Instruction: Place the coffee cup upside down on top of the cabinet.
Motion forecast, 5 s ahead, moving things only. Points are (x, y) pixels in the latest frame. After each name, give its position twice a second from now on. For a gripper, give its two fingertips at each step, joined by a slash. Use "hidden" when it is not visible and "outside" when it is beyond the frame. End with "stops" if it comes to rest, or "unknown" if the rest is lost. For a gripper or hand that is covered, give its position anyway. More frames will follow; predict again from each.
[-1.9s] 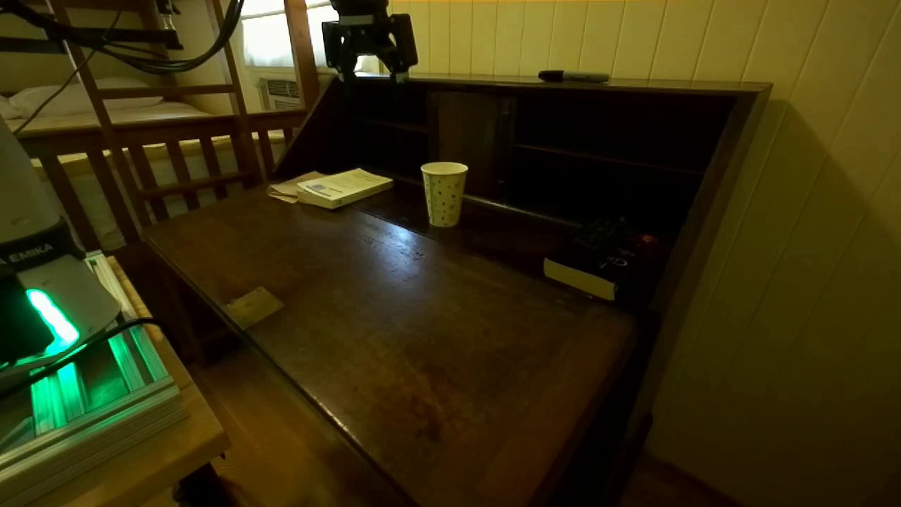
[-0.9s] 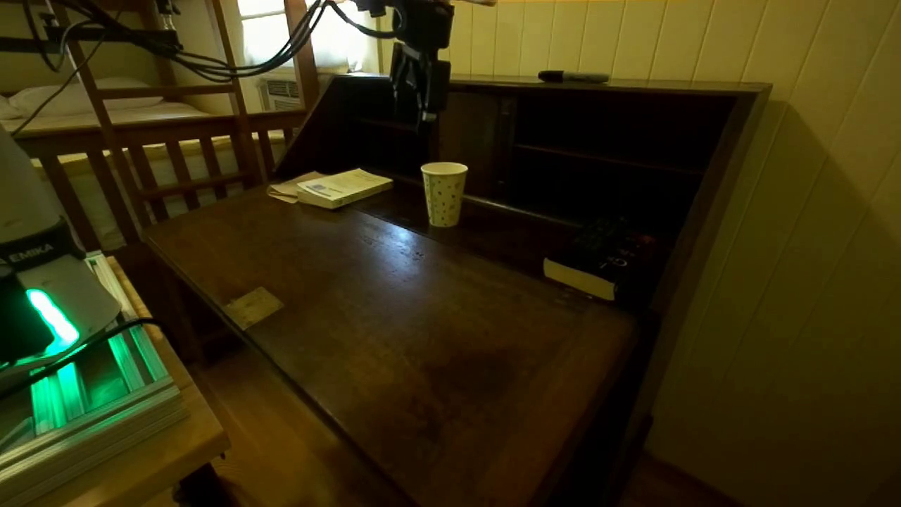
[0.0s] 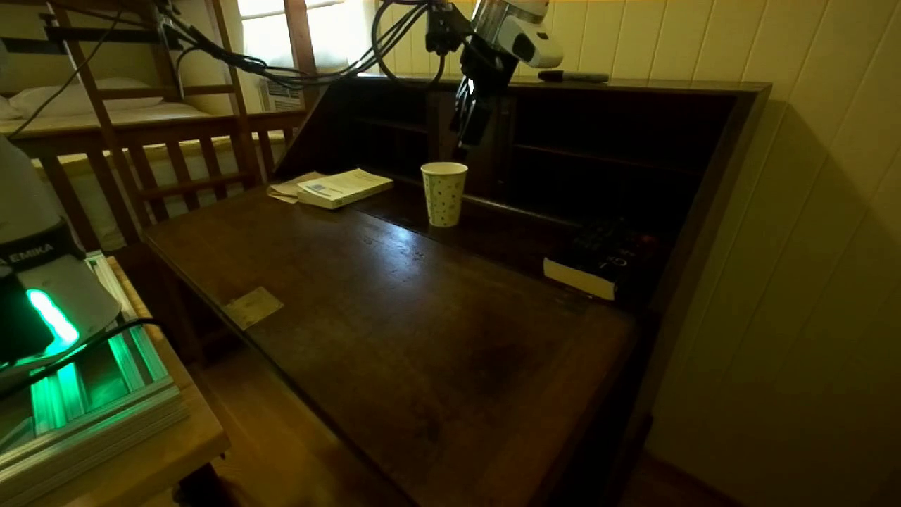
gripper: (457, 158)/(456, 132) (459, 162)/(460, 136) (455, 177)/(461, 151) (466, 181)/(473, 155) (465, 189)/(474, 165) (464, 195)/(474, 172) (460, 204)/(472, 184) (454, 210)/(465, 190) (451, 214)/(463, 195) (448, 218)/(459, 199) (445, 220)/(456, 201)

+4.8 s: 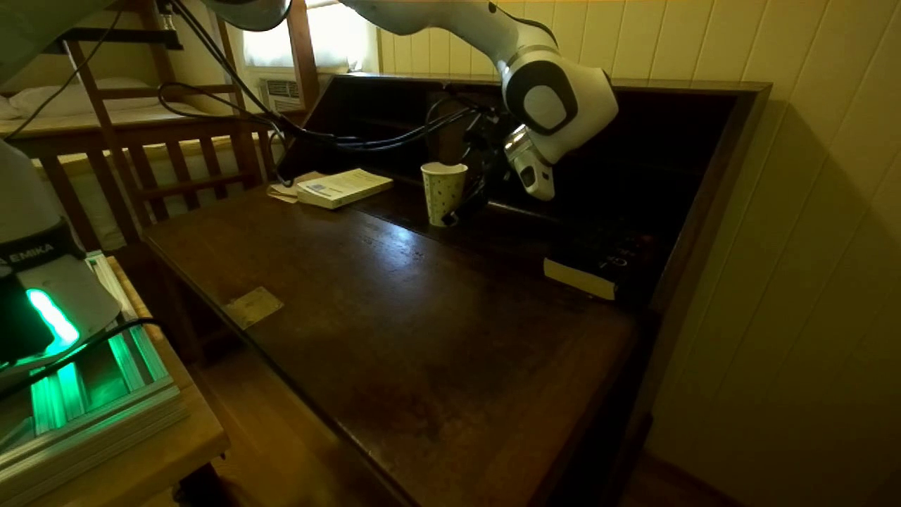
dotted paper coffee cup: (445, 194) (445, 194) (445, 194) (443, 195) (441, 194) (441, 192) (445, 175) (444, 153) (448, 128) (451, 104) (454, 83)
gripper: (446, 220)/(457, 201) (444, 220)/(455, 201) (443, 223)/(453, 204) (441, 225)/(450, 208) (440, 222)/(447, 210) (441, 220)/(447, 208) (448, 203)/(452, 191) (451, 184)/(452, 171) (464, 160)/(461, 146) (473, 134)/(466, 120) (480, 109)/(471, 95)

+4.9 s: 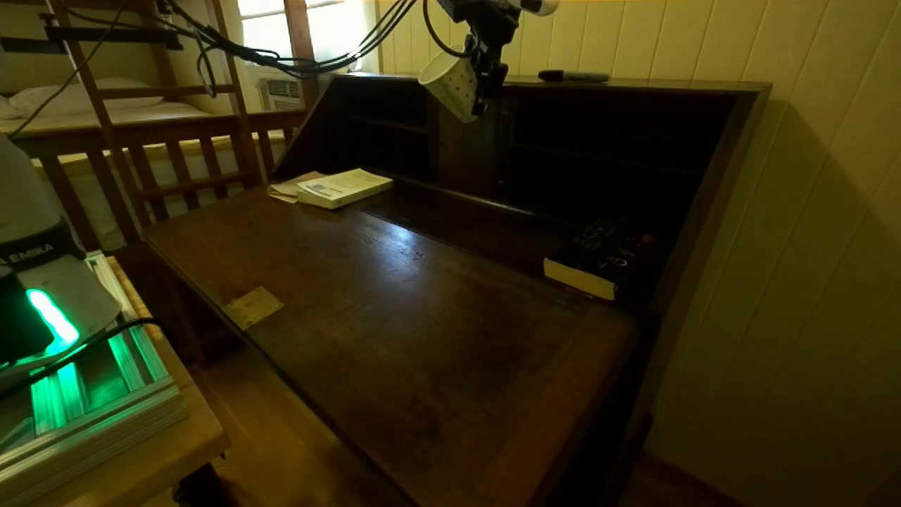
dotted paper coffee cup: (453, 86) (461, 63) (468, 53) (474, 44) (480, 35) (481, 33) (483, 31) (483, 31) (483, 31) (479, 29) (477, 26)
gripper: (478, 113)/(469, 98) (487, 89)/(476, 75) (496, 74)/(484, 59) (507, 55)/(495, 40) (517, 51)/(502, 37) (518, 40)/(500, 27) (519, 38)/(500, 25) (519, 38)/(500, 24) (518, 37)/(499, 25) (514, 31)/(494, 20) (510, 26)/(488, 17)

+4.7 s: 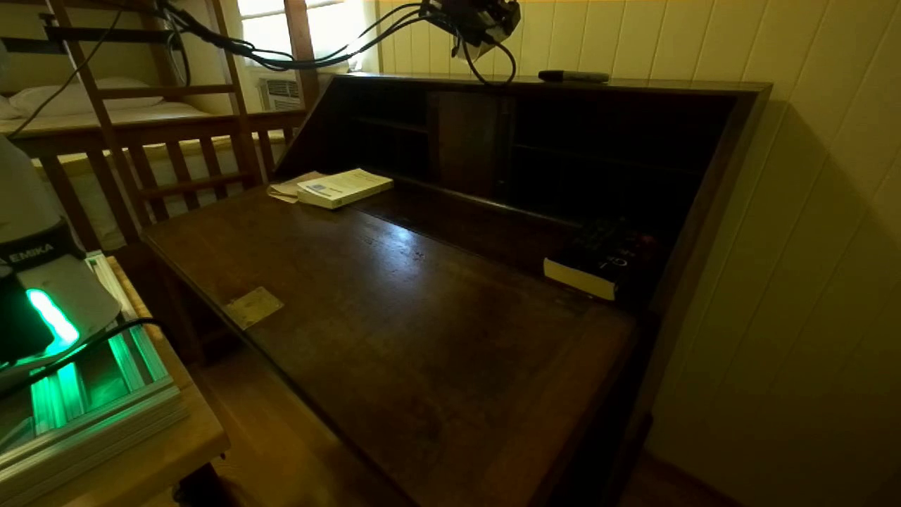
dotted paper coffee cup: (477, 28) (476, 26) (477, 23) (479, 21) (481, 20) (489, 13) (498, 4) hidden hidden hidden (479, 20)
gripper: (512, 28)/(491, 18) (510, 25)/(488, 17) (513, 20)/(490, 13) (514, 19)/(491, 12) (514, 18)/(491, 12) (524, 4)/(500, 2) outside outside outside stops

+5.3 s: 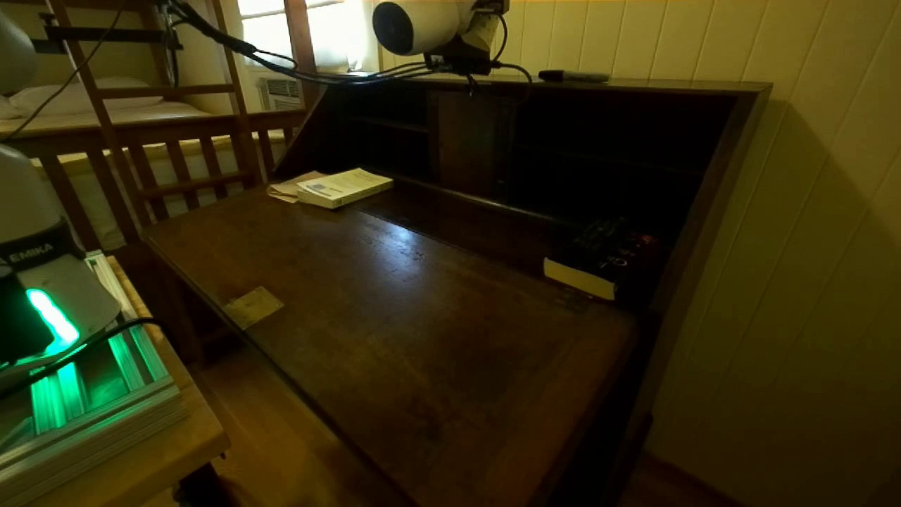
dotted paper coffee cup: (476, 25) (470, 34) (469, 38) (472, 41) (475, 44) (478, 46) stops
gripper: (503, 0)/outside (496, 13)/(472, 11) (493, 11)/(469, 9) (490, 16)/(466, 14) (500, 16)/(475, 15) (503, 19)/(478, 18) (504, 22)/(479, 20) (505, 22)/(474, 20) (505, 21)/(467, 18) (502, 19)/(464, 16) (517, 9)/(478, 7)

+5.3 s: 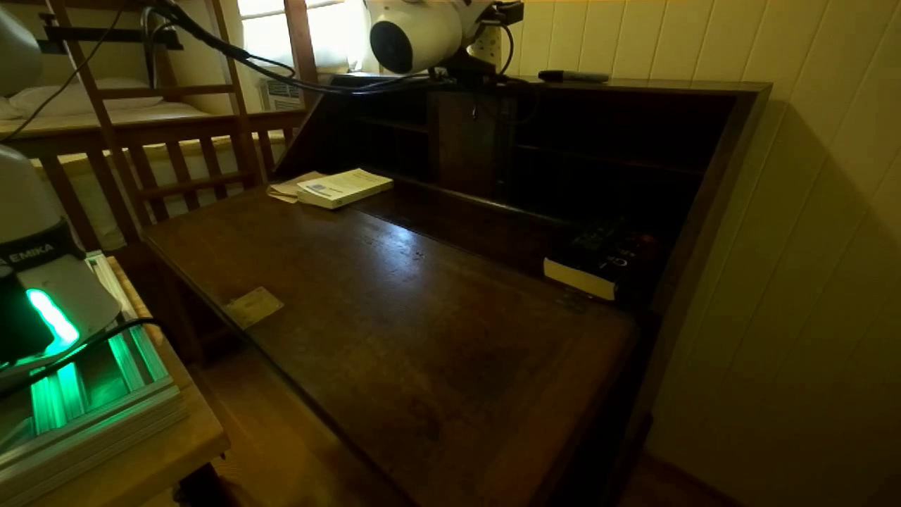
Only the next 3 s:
gripper: (517, 6)/(478, 5) outside outside outside outside outside outside

